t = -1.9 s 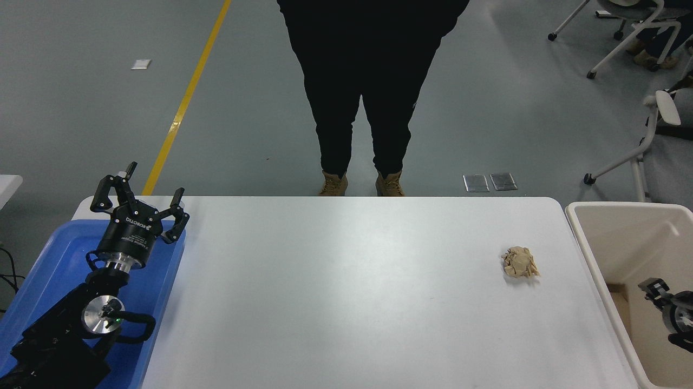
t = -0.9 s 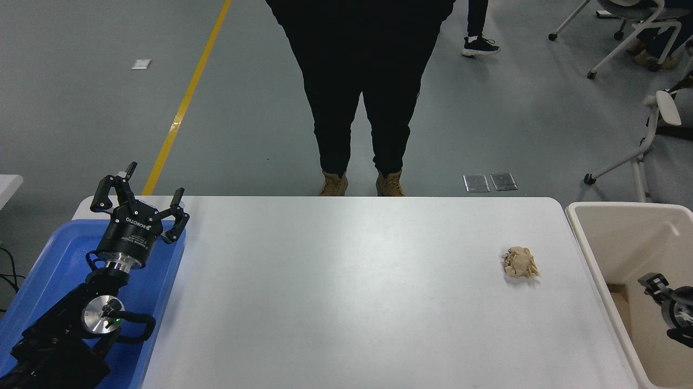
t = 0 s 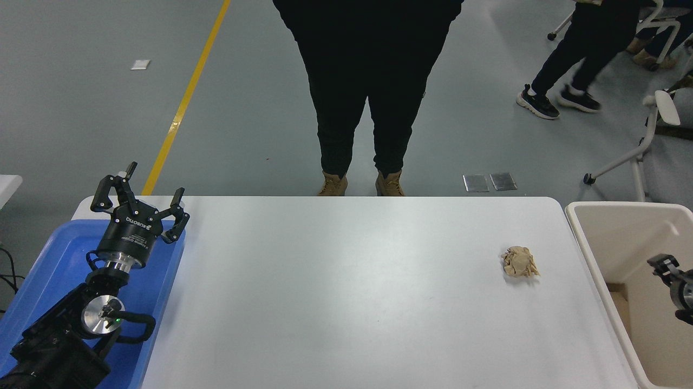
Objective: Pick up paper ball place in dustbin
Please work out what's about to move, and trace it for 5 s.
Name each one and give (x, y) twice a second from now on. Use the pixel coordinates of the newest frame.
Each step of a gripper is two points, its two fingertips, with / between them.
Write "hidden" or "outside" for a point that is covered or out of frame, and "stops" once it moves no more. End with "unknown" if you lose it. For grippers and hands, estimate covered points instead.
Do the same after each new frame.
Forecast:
crumpled brown paper ball: (520, 263) (520, 263) (520, 263) (520, 263) (520, 263) (520, 263) (520, 263) (520, 263) (523, 270) (534, 259) (570, 214)
robot's right gripper: (659, 283)/outside (647, 194)/(682, 231) (585, 149)/(631, 179) (567, 132)/(627, 158) (564, 145)/(627, 167) (551, 203)/(602, 222) (523, 234)/(565, 254) (511, 243)/(546, 268) (524, 258)/(536, 267) (527, 256)/(527, 256) (563, 212)/(563, 212)

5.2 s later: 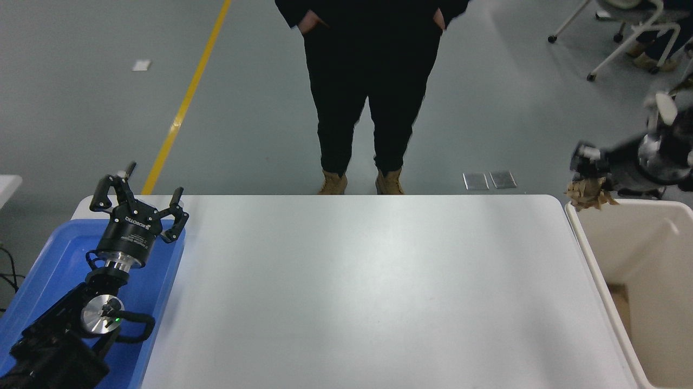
crumpled brown paper ball: (589, 192) (619, 143) (667, 162) hidden (685, 278) (654, 311) (634, 325) hidden hidden hidden hidden
robot's right gripper: (585, 185)/(585, 185) (610, 133)/(610, 133) (665, 152)/(665, 152) outside outside (673, 306)/(673, 306) (658, 289)/(685, 332) (601, 216)/(628, 252) (543, 187)/(577, 216) (547, 184)/(588, 214) (544, 174)/(596, 201)

